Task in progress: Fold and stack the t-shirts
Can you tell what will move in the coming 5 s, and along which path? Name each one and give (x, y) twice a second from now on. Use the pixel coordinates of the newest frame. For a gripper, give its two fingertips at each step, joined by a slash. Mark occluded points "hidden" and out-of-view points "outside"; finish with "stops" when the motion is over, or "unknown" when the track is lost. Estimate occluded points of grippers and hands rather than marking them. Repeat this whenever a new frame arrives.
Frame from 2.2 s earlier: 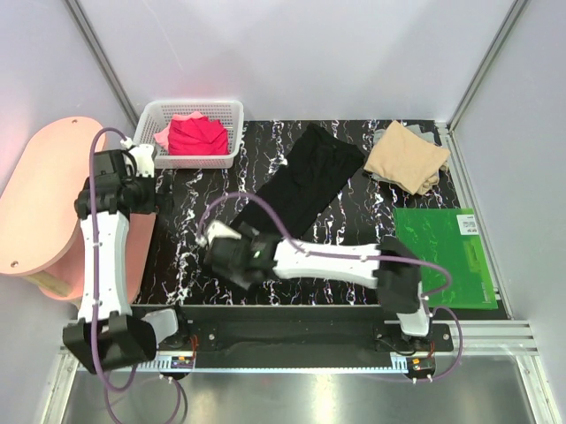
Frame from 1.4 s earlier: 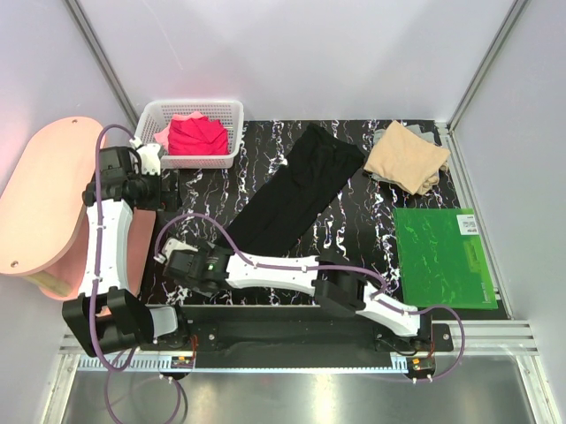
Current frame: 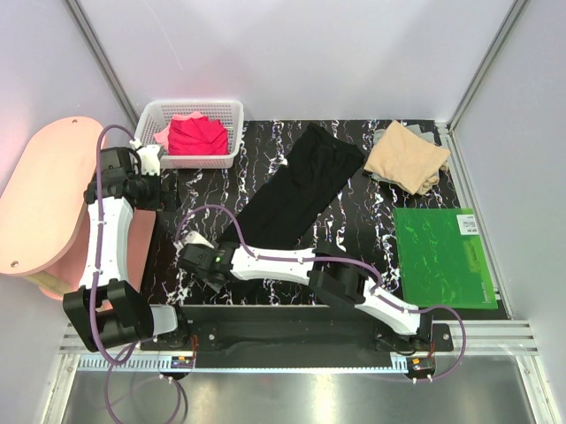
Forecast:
black t-shirt with blue and white print: (285, 203) (285, 203) (279, 217) (279, 217) (285, 210) (287, 206) (289, 203) stops
left gripper: (178, 209)/(178, 193) (178, 209)/(178, 193) (178, 209)/(178, 193) (178, 209)/(178, 193) (177, 208)/(177, 192) (178, 208)/(178, 192) (179, 209)/(179, 193) (179, 210)/(179, 194) (180, 213)/(180, 197) (182, 214)/(182, 198) (187, 217)/(188, 201)
right gripper: (210, 281)/(219, 291) (218, 278)/(223, 283) (222, 291)/(226, 293) (229, 272)/(235, 275) (257, 234)/(262, 233) (273, 217)/(278, 216) (279, 211)/(285, 210) (281, 206)/(292, 201) (279, 193)/(301, 184) (273, 177)/(296, 176) (262, 211)/(282, 216)

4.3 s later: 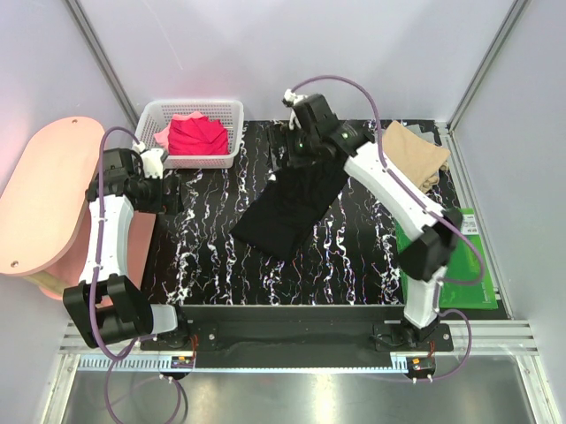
left gripper: (180, 213)/(180, 197) (185, 216)/(187, 200) (190, 219)/(193, 203) stops
right gripper: (276, 166)/(301, 164) (265, 201)/(287, 204) (255, 235)/(273, 243) (246, 191)/(258, 202) (257, 213)/(272, 224) (265, 220)/(280, 232) (270, 232)/(286, 244) (263, 201)/(278, 213) (266, 209)/(281, 222) (252, 222)/(273, 235) (239, 235)/(266, 248)

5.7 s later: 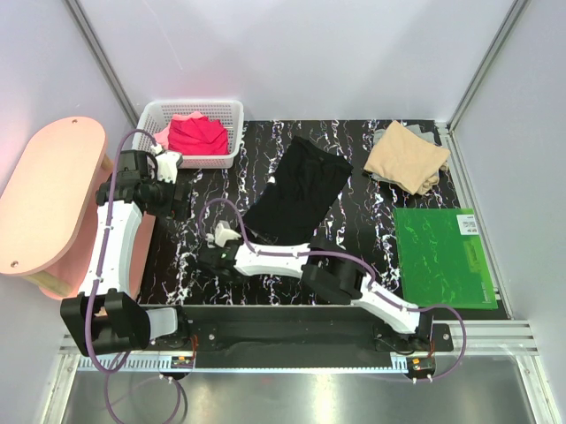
black t-shirt with blue and white print: (292, 201) (296, 196) (278, 216) (257, 237) (257, 231) (262, 226) (268, 218) (276, 211) stops
left gripper: (186, 220)/(188, 204) (186, 218)/(188, 202) (184, 216)/(187, 201) (183, 216)/(186, 200) (185, 216)/(187, 200) (186, 215)/(189, 199) (191, 217)/(195, 201) (198, 224)/(203, 208) stops
right gripper: (241, 233)/(265, 246) (249, 245)/(254, 249) (233, 266)/(238, 270) (216, 288)/(222, 291) (250, 240)/(255, 240) (270, 216)/(275, 214) (286, 201)/(292, 200) (301, 190)/(315, 190) (282, 188)/(305, 193) (256, 202)/(272, 215) (247, 205)/(265, 215)

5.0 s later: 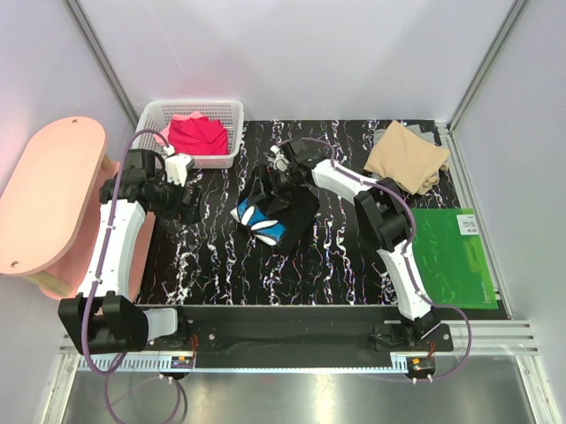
black t-shirt with blue and white print: (276, 210) (276, 210) (276, 210) (276, 210) (276, 210) (276, 210) (276, 210) (276, 212) (275, 218) (271, 219) (303, 195)
left gripper: (195, 223)/(199, 208) (195, 223)/(200, 208) (195, 223)/(200, 208) (218, 216)/(225, 202) (243, 209)/(254, 193) (258, 215)/(271, 200) (269, 235)/(280, 221) (263, 237)/(276, 223) (256, 233)/(268, 222) (251, 231)/(263, 221) (237, 225)/(250, 217)
right gripper: (249, 203)/(266, 214) (229, 220)/(250, 229) (232, 215)/(253, 223) (265, 204)/(282, 217) (274, 201)/(290, 215) (316, 154)/(327, 172) (305, 169)/(316, 186) (284, 183)/(297, 194) (272, 208)/(285, 213) (269, 217)/(276, 218) (302, 192)/(308, 193)

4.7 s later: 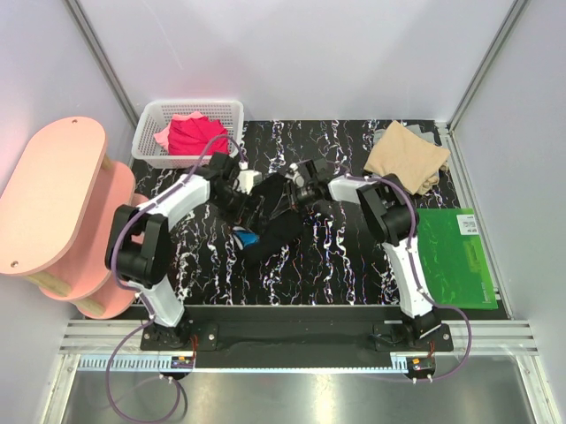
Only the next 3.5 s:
black t-shirt with blue and white print: (270, 218) (337, 171) (394, 136) (406, 154) (410, 161) (413, 166) stops
left gripper: (249, 230)/(262, 220) (225, 219)/(237, 214) (205, 211)/(217, 209) (202, 211)/(214, 210) (199, 212)/(212, 210) (196, 212)/(211, 209) (196, 210)/(211, 208) (195, 208)/(210, 204)
right gripper: (269, 217)/(275, 217) (336, 167)/(341, 169) (393, 129)/(398, 133) (410, 150)/(415, 153) (417, 126)/(429, 141) (421, 108)/(439, 132) (405, 124)/(422, 146) (366, 109)/(383, 127)

